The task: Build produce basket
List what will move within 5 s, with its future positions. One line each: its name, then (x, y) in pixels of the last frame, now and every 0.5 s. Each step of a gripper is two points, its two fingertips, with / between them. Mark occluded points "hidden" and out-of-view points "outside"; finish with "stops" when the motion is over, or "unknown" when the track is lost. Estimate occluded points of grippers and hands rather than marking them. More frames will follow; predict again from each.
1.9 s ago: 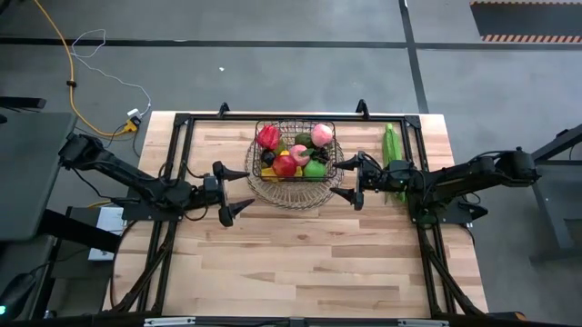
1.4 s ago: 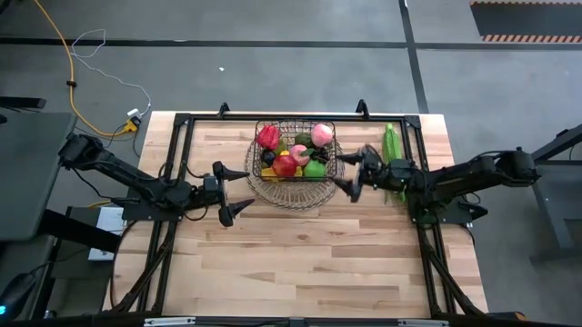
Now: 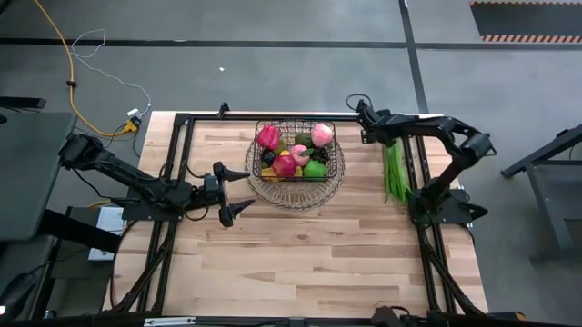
green corn in husk: (394, 163) (394, 163) (393, 162) (386, 153) (374, 146) (341, 143) (314, 141) (318, 144) (321, 147) (324, 149) (326, 148)
robot's right gripper: (377, 135)/(397, 132) (378, 137)/(398, 135) (385, 139)/(396, 138) (381, 134)/(389, 132) (350, 124)/(356, 117) (302, 129)/(305, 119) (287, 136)/(289, 127) (293, 135)/(295, 126) (294, 137)/(297, 121) (288, 142)/(291, 125) (317, 143)/(322, 125)

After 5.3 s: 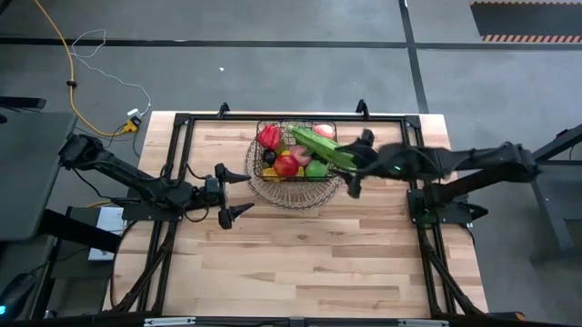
robot's left gripper: (251, 178)/(255, 203) (251, 176)/(255, 201) (251, 176)/(255, 201) (245, 178)/(248, 193) (243, 178)/(243, 178) (239, 175)/(239, 175) (229, 178)/(229, 178) stops
robot's right gripper: (328, 166)/(334, 148) (330, 179)/(335, 161) (331, 181)/(335, 163) (330, 182)/(335, 164) (330, 182)/(335, 165) (331, 184)/(335, 167) (331, 184)/(335, 167) (331, 184)/(335, 167) (337, 173)/(340, 167) (354, 170)/(354, 169) (367, 175)/(367, 175)

